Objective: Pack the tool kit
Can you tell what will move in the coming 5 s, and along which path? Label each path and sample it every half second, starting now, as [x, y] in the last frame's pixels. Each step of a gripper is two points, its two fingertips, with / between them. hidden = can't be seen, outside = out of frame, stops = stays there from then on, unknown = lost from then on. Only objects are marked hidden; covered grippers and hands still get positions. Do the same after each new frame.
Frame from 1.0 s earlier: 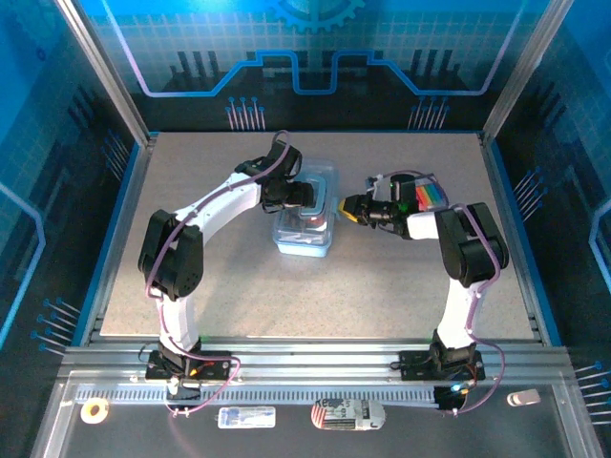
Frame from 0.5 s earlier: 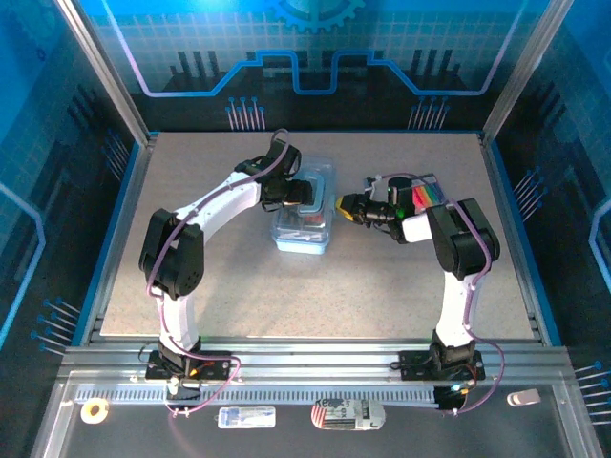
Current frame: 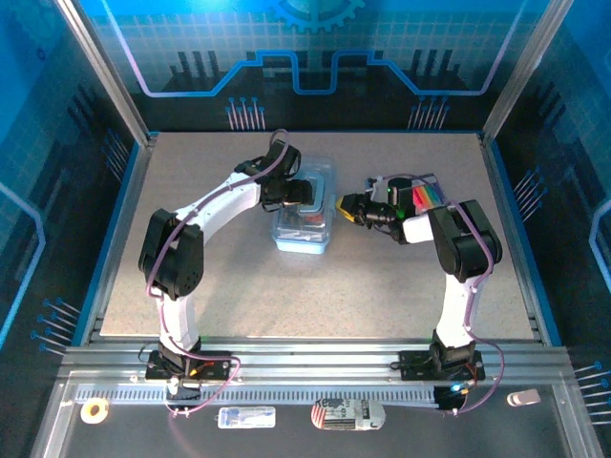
robot's left gripper: [282, 202]/[305, 201] [283, 202]/[305, 201] [283, 202]/[306, 201] [284, 199]/[306, 198] [283, 200]/[315, 197] [246, 201]/[283, 201] [200, 232]/[235, 235] [190, 220]/[223, 217] [192, 216]/[224, 213] [198, 212]/[230, 212] [199, 212]/[230, 212]
robot's right gripper: [336, 205]/[338, 209] [340, 212]/[342, 215] [336, 208]/[338, 211] [341, 207]/[344, 211] [368, 200]/[375, 203] [366, 197]/[393, 200] [368, 223]/[399, 211] [386, 233]/[417, 222] [393, 207]/[425, 201] [391, 212]/[423, 206] [391, 212]/[423, 206]

